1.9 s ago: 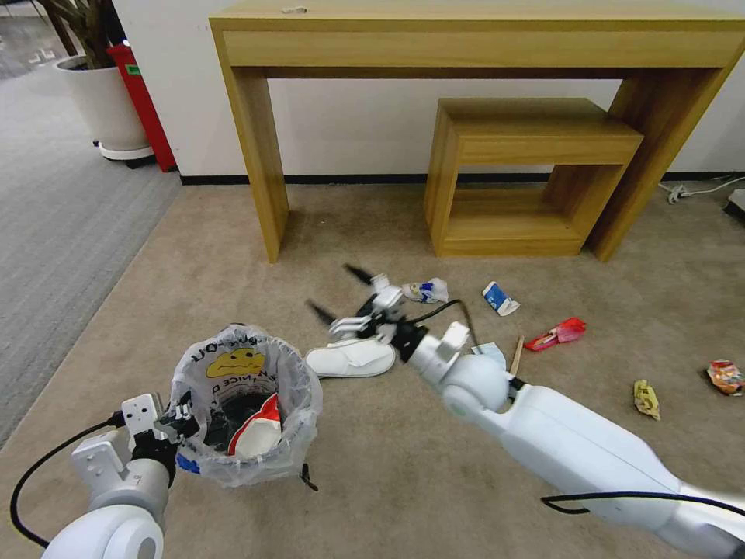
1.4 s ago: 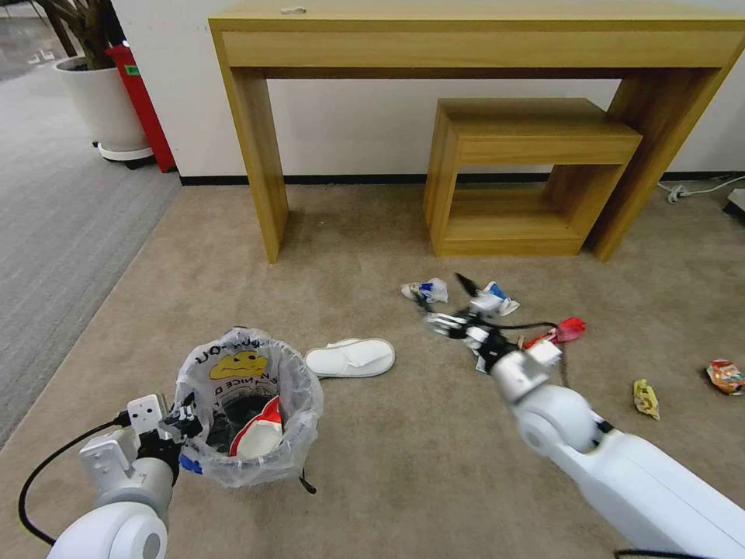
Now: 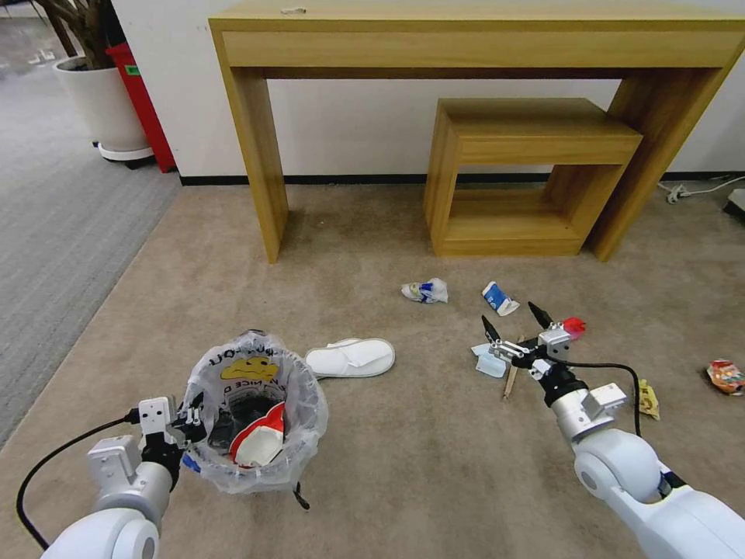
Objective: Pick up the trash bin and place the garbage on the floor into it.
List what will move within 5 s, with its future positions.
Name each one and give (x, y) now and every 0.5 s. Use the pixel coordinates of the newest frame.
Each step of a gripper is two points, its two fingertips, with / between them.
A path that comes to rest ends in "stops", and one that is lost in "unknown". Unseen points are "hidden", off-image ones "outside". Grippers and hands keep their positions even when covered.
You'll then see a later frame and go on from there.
white slipper: (350, 358) (350, 358) (350, 358) (350, 358) (355, 358) (367, 358) (383, 358) (395, 360) (395, 361) (395, 369) (398, 390)
white slipper: (332, 359) (332, 359) (332, 359) (332, 359) (336, 359) (347, 359) (361, 359) (372, 359) (372, 361) (372, 369) (372, 388)

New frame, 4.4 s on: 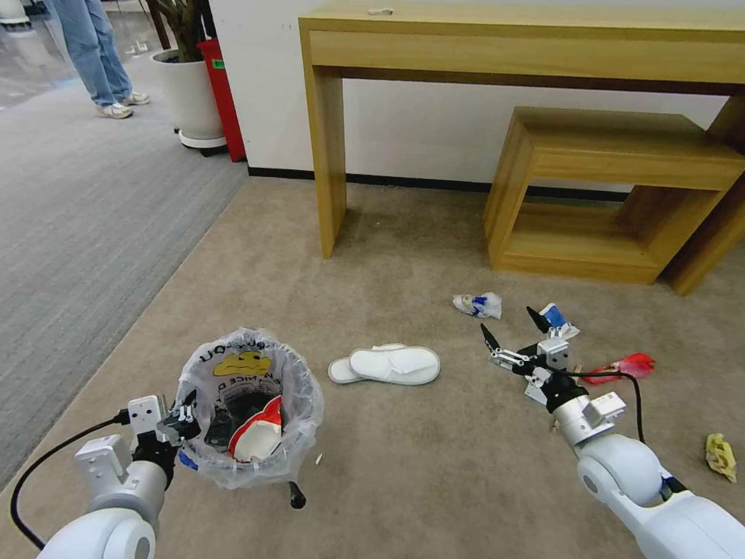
white slipper: (395, 365) (398, 389) (398, 395) (399, 400) stops
white slipper: (371, 365) (372, 387) (372, 392) (372, 397) stops
robot's right gripper: (529, 310)/(483, 327) (527, 310)/(481, 328) (523, 311)/(477, 329) (520, 311)/(475, 330) (515, 310)/(472, 333) (492, 320)/(461, 362) (472, 362)/(455, 405) (452, 372)/(441, 413) (456, 380)/(444, 422) (455, 379)/(443, 420) (447, 376)/(436, 416)

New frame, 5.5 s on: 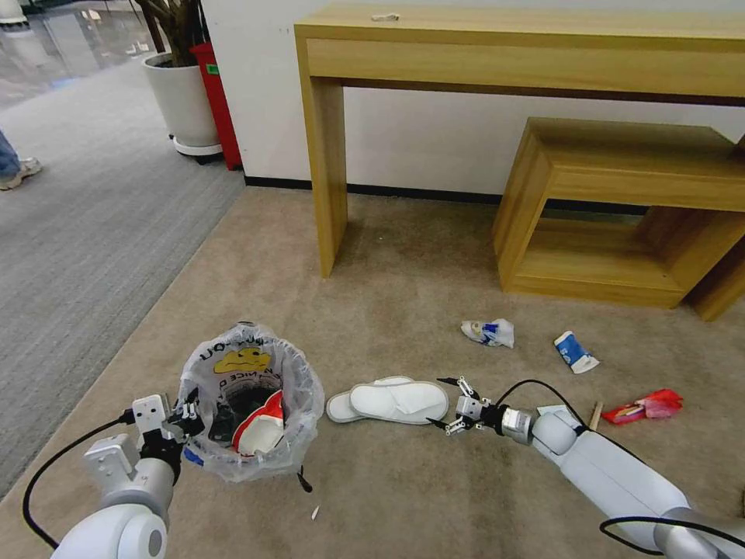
white slipper: (399, 402) (399, 402) (399, 402) (399, 402) (399, 402) (399, 402) (399, 400) (400, 397) (402, 392) (413, 358) (381, 336)
robot's right gripper: (440, 380)/(429, 419) (435, 382)/(425, 420) (430, 378)/(419, 415) (425, 381)/(414, 417) (415, 381)/(403, 417) (418, 385)/(407, 417) (417, 391)/(412, 407) (413, 400)/(412, 402) (414, 396)/(414, 396) (437, 365)/(437, 365) (406, 324)/(406, 324)

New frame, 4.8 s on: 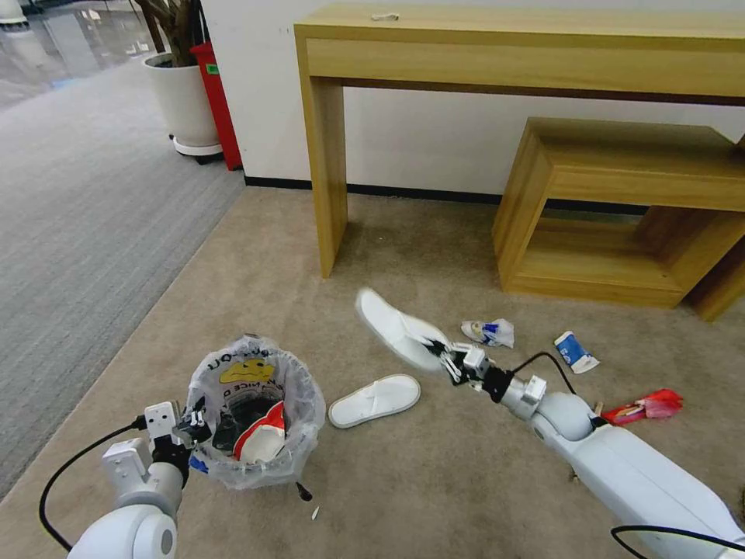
trash bin with plastic liner: (256, 412) (259, 408) (262, 404) (267, 401) stops
white slipper: (404, 332) (346, 342) (288, 353) (236, 372) (217, 390) (224, 397) (238, 409) stops
robot's left gripper: (201, 400)/(202, 400) (208, 399)/(209, 398) (214, 393)/(215, 392) (213, 389)/(215, 389) stops
robot's right gripper: (428, 348)/(427, 348) (364, 314)/(363, 314) (307, 346)/(307, 346) (273, 385)/(273, 385) (242, 404)/(242, 404) (252, 386)/(237, 420) (290, 350)/(267, 402) (372, 319)/(352, 363) (424, 347)/(410, 386) (430, 371)/(418, 408) (412, 375)/(401, 410)

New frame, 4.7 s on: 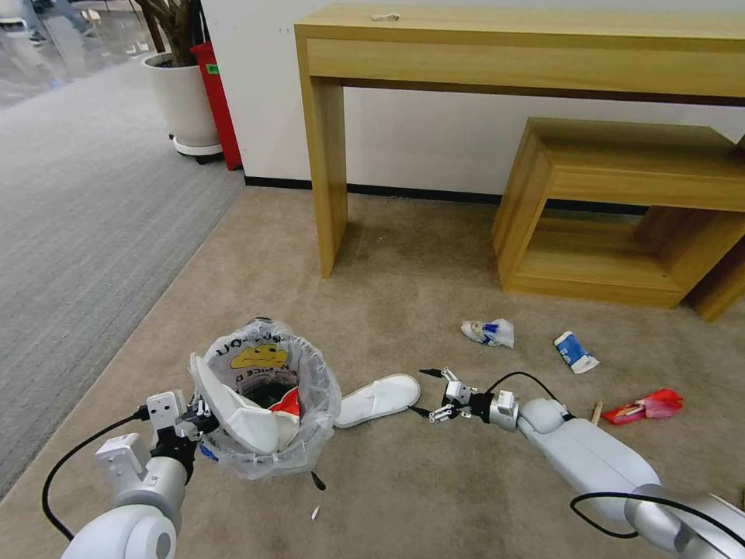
robot's right gripper: (423, 372)/(412, 408) (406, 377)/(396, 410) (410, 381)/(399, 411) (410, 386)/(401, 414) (410, 390)/(400, 414) (407, 393)/(398, 413) (412, 391)/(403, 411) (411, 402)/(403, 423) (417, 397)/(408, 418) (421, 389)/(411, 409) (415, 373)/(402, 401)

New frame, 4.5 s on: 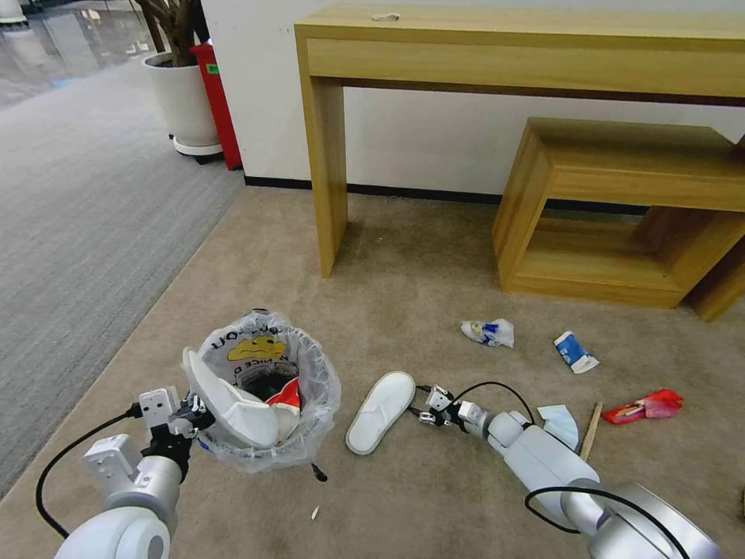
trash bin with plastic liner: (268, 391) (267, 390) (266, 388) (266, 387) (268, 387) (268, 387) (268, 387) (267, 395) (267, 404) stops
white slipper: (381, 412) (372, 408) (364, 404) (355, 400) (352, 397) (344, 382) (339, 373) (345, 361) (346, 324) (330, 288) (270, 312)
robot's left gripper: (209, 381)/(210, 381) (210, 381)/(211, 380) (209, 379)/(211, 379) (208, 380)/(209, 379) (210, 379)/(211, 379) (209, 379)/(211, 378) (209, 379)/(210, 379) (211, 388)/(212, 388) stops
robot's right gripper: (421, 389)/(411, 409) (415, 373)/(402, 401) (397, 366)/(385, 402) (380, 367)/(370, 404) (372, 378)/(367, 396) (368, 391)/(366, 397) (367, 396)/(367, 396) (368, 382)/(368, 383) (381, 359)/(381, 359) (362, 312)/(362, 313) (320, 341)/(320, 342)

